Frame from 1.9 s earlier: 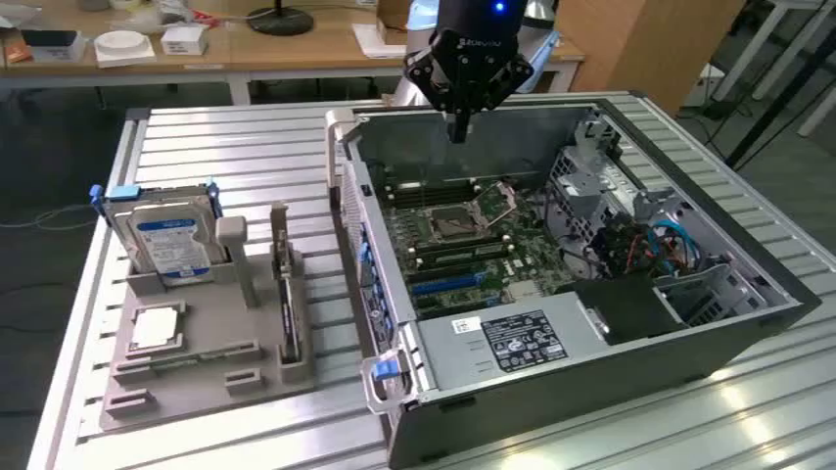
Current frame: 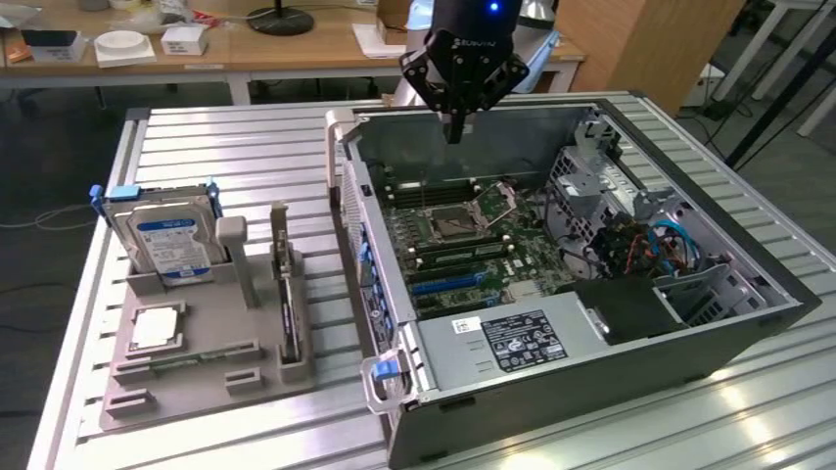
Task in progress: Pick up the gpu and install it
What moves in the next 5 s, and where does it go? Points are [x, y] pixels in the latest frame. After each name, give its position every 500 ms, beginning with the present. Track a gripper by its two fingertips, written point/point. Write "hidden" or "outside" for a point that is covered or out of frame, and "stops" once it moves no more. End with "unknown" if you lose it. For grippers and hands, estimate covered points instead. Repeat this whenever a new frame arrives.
gripper: [450, 140]/[450, 140] [448, 140]/[447, 140] [445, 141]/[444, 141] [442, 141]/[441, 141] [439, 142]/[438, 142] [435, 142]/[434, 142] [431, 143]/[431, 143] [427, 144]/[427, 144] [424, 144]/[423, 144] [420, 145]/[419, 145] [416, 146]/[415, 146]

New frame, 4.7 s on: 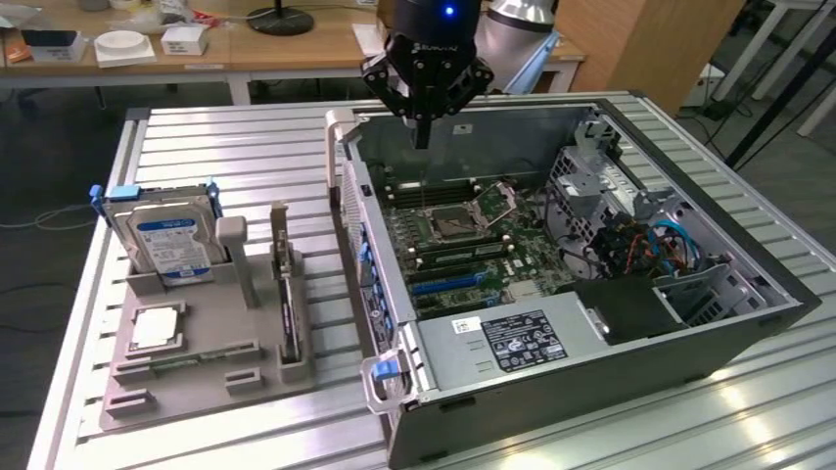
gripper: [418, 145]/[418, 145] [414, 146]/[414, 146] [411, 146]/[410, 146] [407, 147]/[406, 147] [404, 147]/[403, 147] [401, 148]/[400, 148] [399, 148]/[398, 148] [397, 149]/[396, 149] [394, 149]/[394, 149] [389, 150]/[389, 150] [383, 151]/[382, 151]

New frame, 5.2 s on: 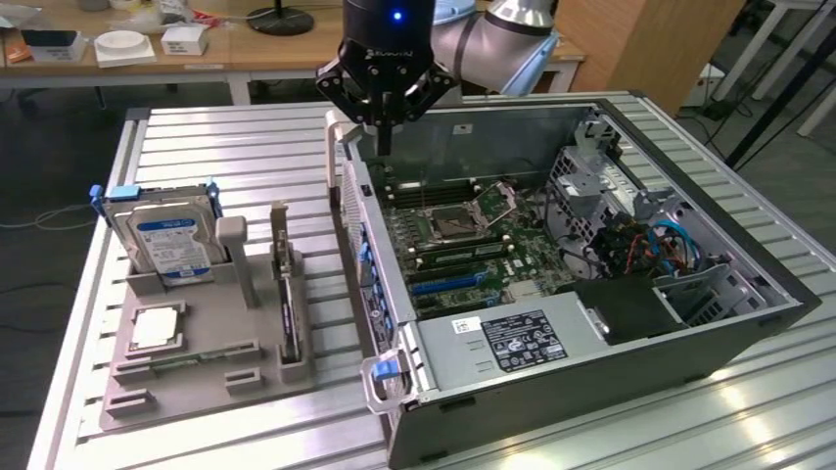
gripper: [381, 152]/[381, 152] [377, 152]/[377, 153] [373, 153]/[373, 153] [369, 154]/[369, 154] [366, 155]/[365, 155] [361, 156]/[361, 156] [357, 156]/[356, 156] [349, 157]/[348, 157] [336, 159]/[335, 159] [318, 161]/[318, 161] [297, 164]/[296, 164]

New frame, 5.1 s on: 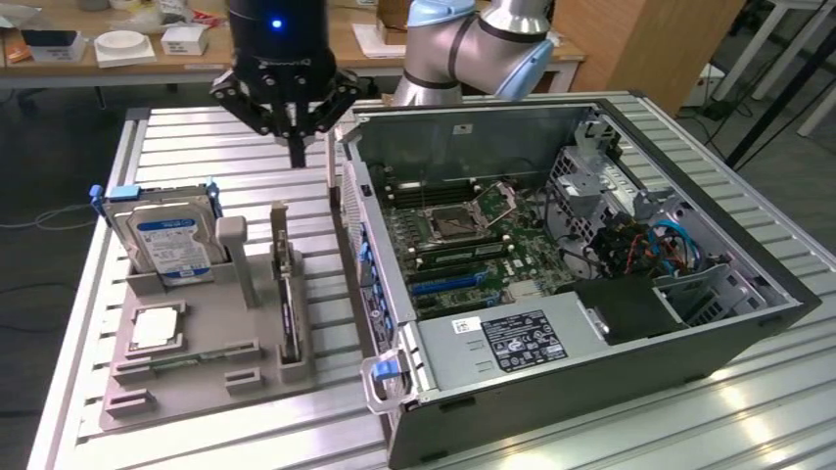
gripper: [292, 164]/[292, 165] [275, 168]/[274, 169] [253, 172]/[253, 172] [239, 174]/[238, 174] [239, 174]/[238, 174] [239, 174]/[238, 174] [239, 174]/[238, 174] [239, 175]/[238, 175] [240, 181]/[239, 181] [242, 188]/[241, 188] [242, 190]/[241, 190]

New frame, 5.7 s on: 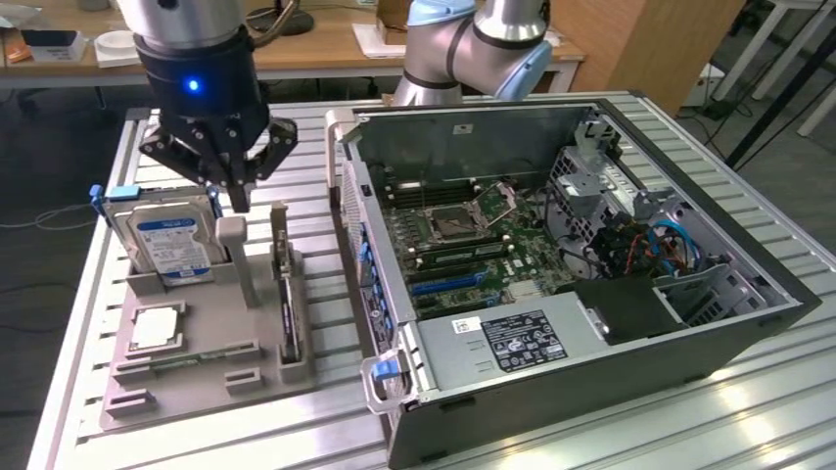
gripper: [244, 211]/[244, 211] [247, 231]/[246, 231] [252, 252]/[245, 252] [264, 265]/[237, 268] [290, 267]/[257, 270] [308, 271]/[276, 275] [310, 282]/[278, 286] [311, 290]/[279, 293] [307, 296]/[276, 300] [306, 300]/[275, 304] [305, 304]/[275, 308]

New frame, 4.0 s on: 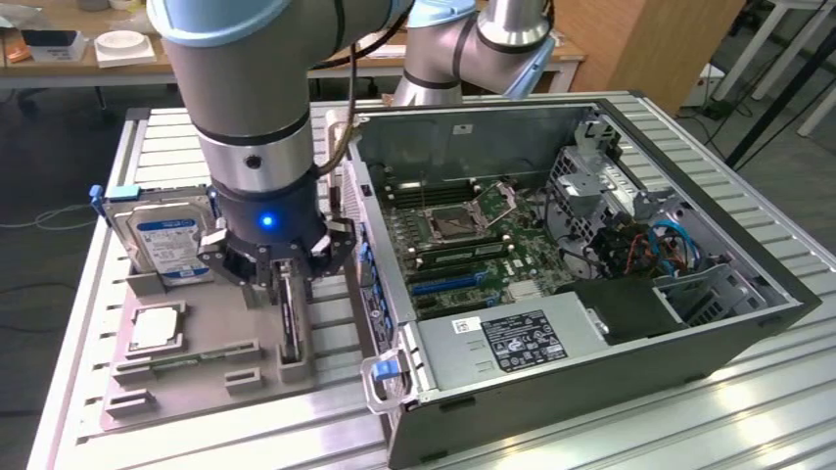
gripper: [307, 296]/[276, 300] [306, 300]/[275, 304] [305, 304]/[275, 308] [305, 308]/[275, 312] stops

